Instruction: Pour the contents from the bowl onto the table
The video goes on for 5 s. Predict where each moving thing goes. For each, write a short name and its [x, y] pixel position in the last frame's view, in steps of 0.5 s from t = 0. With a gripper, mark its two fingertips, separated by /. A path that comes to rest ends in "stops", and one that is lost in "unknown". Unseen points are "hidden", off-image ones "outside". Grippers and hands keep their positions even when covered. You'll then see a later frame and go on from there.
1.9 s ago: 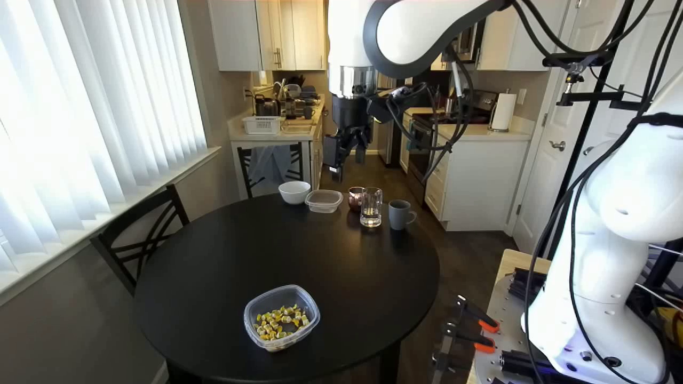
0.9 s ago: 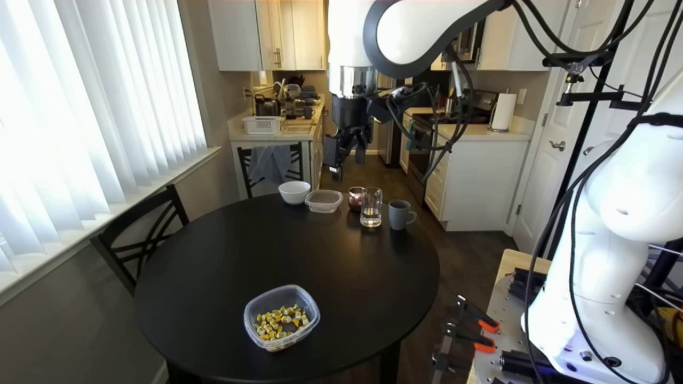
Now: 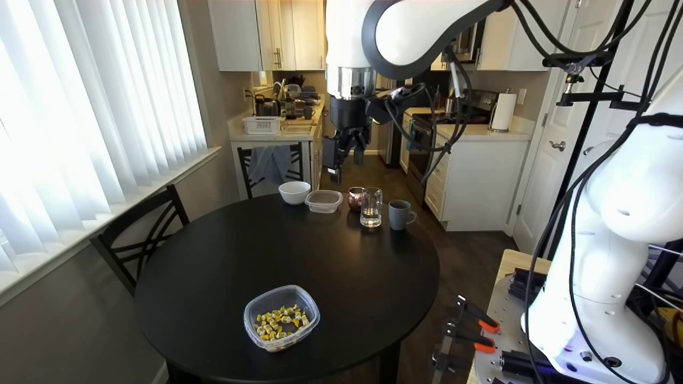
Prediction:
gripper: [357, 165]/[336, 181] [290, 192]/[267, 214] [272, 193]/[246, 208] [294, 213]/[273, 232] [297, 217]/[278, 237] [306, 225]/[288, 245] [348, 263]/[335, 284] [353, 299]/[336, 319] [323, 305]/[297, 317] [313, 297]/[290, 308] [312, 302]/[302, 308]

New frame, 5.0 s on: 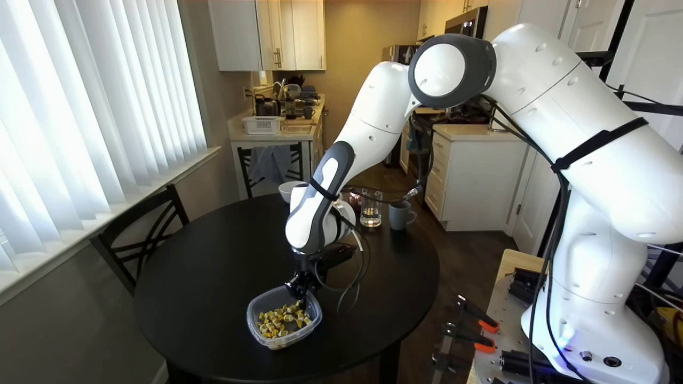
clear plastic bowl: [284, 316] [289, 312] [290, 290] [283, 261] [277, 249] [265, 240] [255, 224] [254, 193] [254, 164] [268, 164] [283, 167]
yellow wrapped candies: [283, 321] [288, 316] [290, 295] [283, 268] [277, 256] [265, 246] [255, 235] [253, 207] [256, 203] [258, 247] [257, 256]
gripper: [312, 302]/[302, 308] [308, 303]/[306, 304] [307, 278]/[306, 279] [297, 241]/[296, 242] [286, 227]/[285, 229] [269, 218]/[269, 220] [272, 207]/[271, 208] [274, 175]/[273, 176] [272, 142]/[271, 143] [282, 147]/[280, 148] [301, 152]/[300, 153]

